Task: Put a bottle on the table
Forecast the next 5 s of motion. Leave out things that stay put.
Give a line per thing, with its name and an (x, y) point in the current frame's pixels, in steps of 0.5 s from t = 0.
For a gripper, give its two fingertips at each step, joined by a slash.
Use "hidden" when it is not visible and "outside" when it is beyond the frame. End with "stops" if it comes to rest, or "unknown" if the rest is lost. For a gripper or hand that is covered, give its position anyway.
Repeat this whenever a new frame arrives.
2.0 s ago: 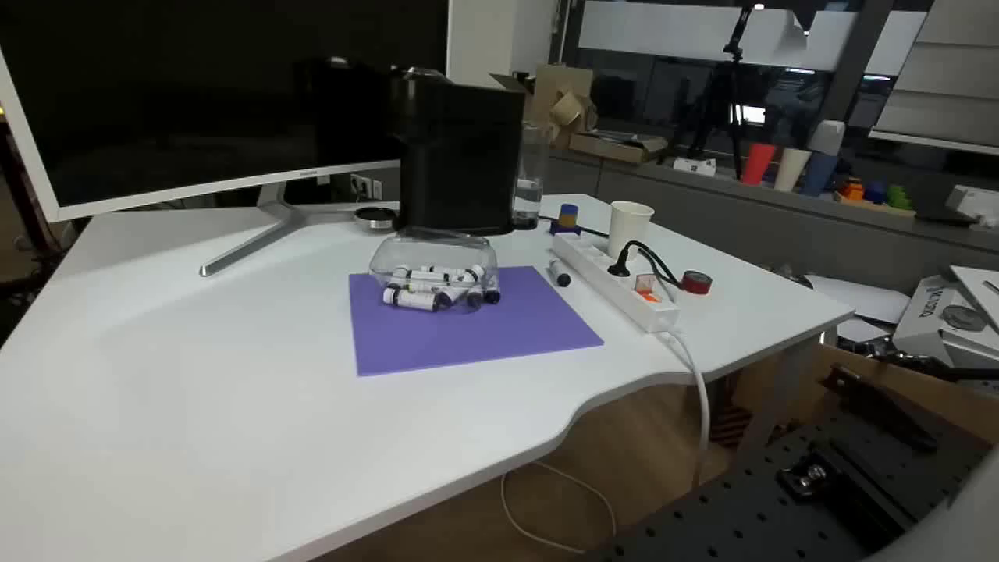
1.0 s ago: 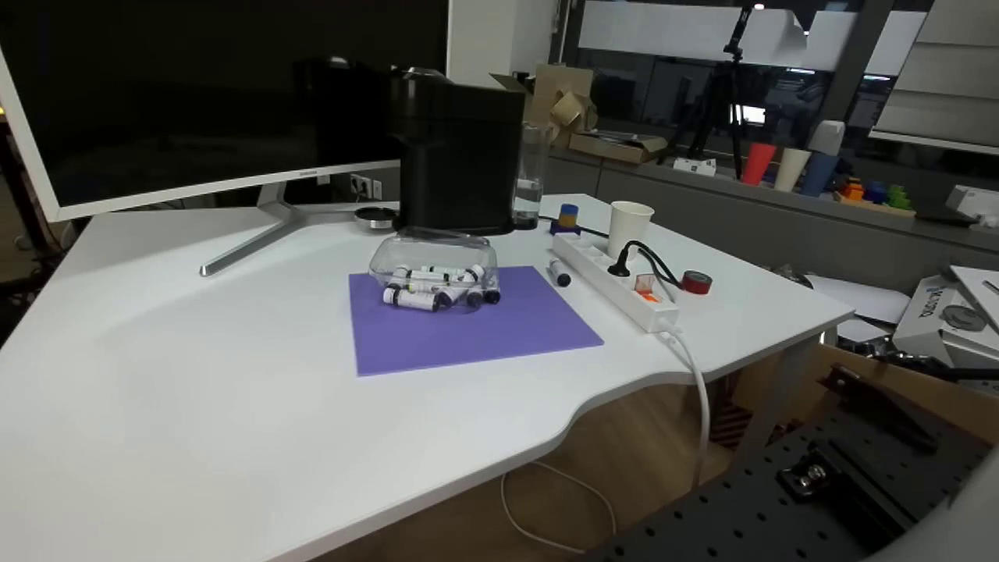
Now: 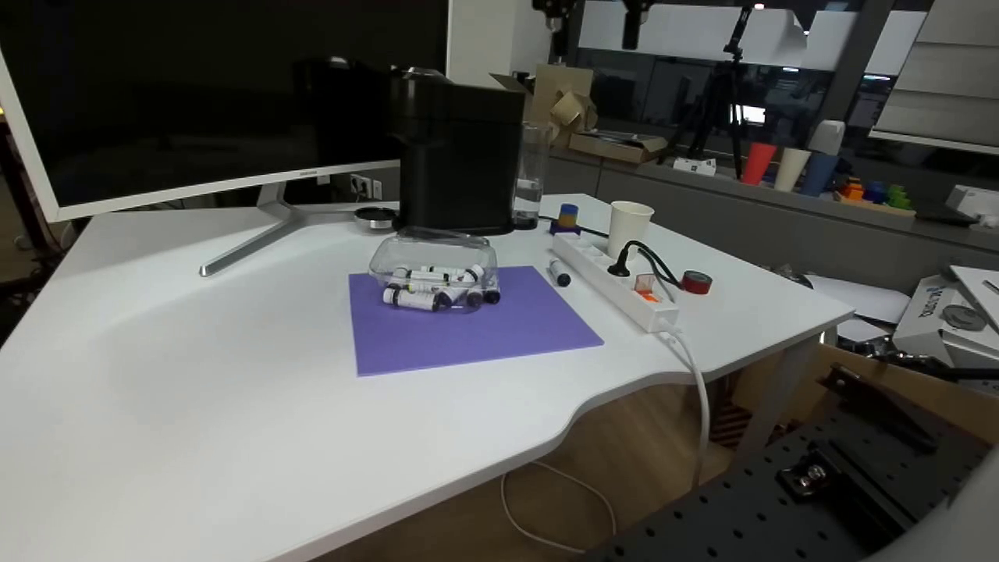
black two-finger robot gripper: (557, 50)/(629, 48) (491, 86)/(559, 88) (465, 110)/(539, 117) (417, 160)/(496, 176) (404, 198)/(477, 216) (414, 222)/(484, 236) (420, 240)/(484, 252) (414, 250)/(479, 260) (412, 257)/(477, 267) (412, 261)/(476, 274) (422, 263)/(485, 276)

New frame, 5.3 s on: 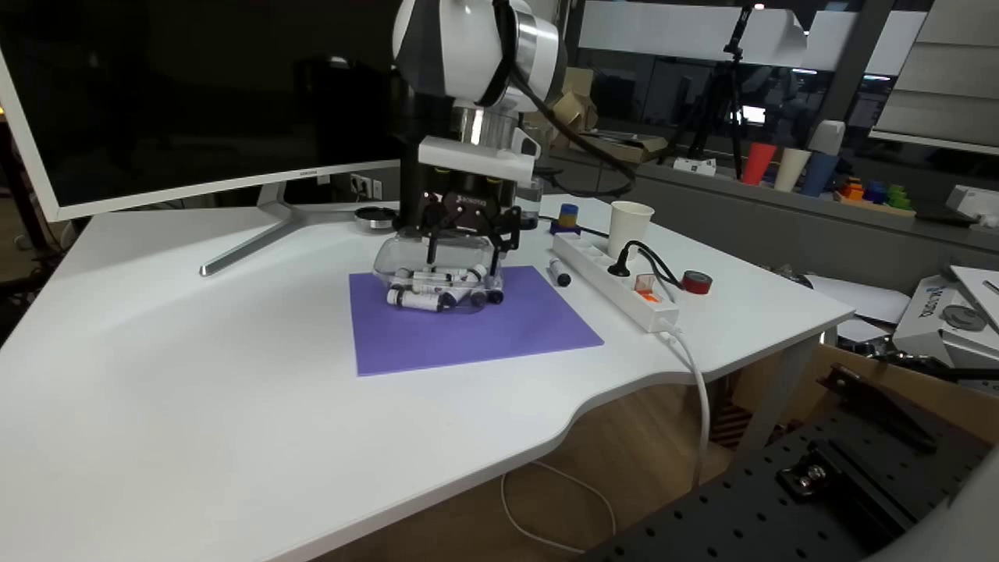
small white bottle with dark cap: (460, 287) (462, 287) (460, 289) (456, 290) (444, 288) (435, 283) (445, 268) (482, 249) (527, 238) (554, 243) (563, 257)
black two-finger robot gripper: (429, 264)/(492, 276) (432, 264)/(494, 276) (428, 267)/(489, 278) (420, 276)/(470, 281) (421, 274)/(451, 277) (418, 267)/(439, 269) (428, 248)/(451, 250) (468, 228)/(491, 230) (517, 217)/(538, 220) (545, 222)/(566, 227) (555, 237)/(574, 243)

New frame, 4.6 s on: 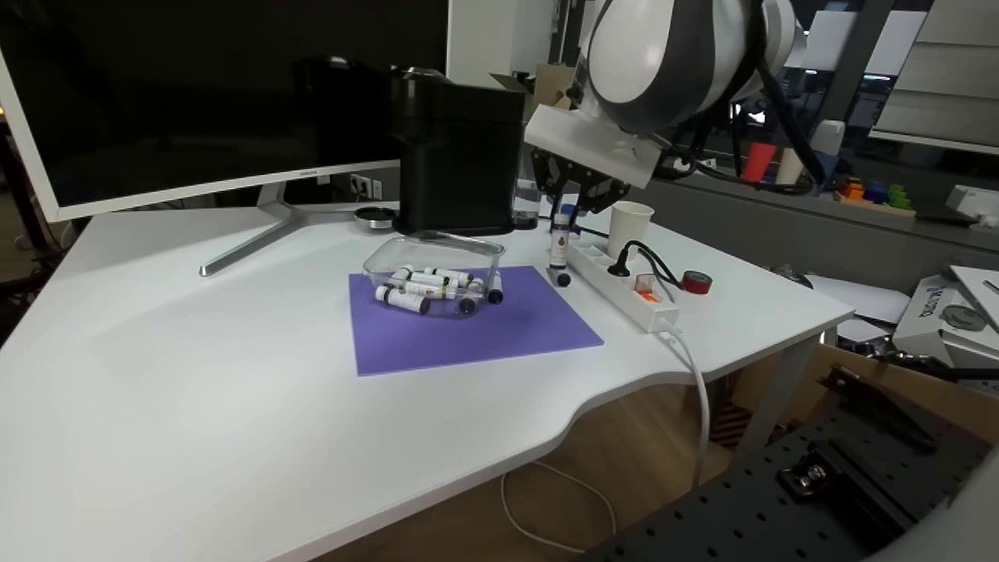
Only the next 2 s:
small white bottle with dark cap: (559, 244) (564, 260) (570, 276) stops
black two-finger robot gripper: (551, 223)/(571, 228) (556, 239)/(574, 245) (554, 239)/(571, 245) (509, 228)/(552, 237) (487, 228)/(545, 240)

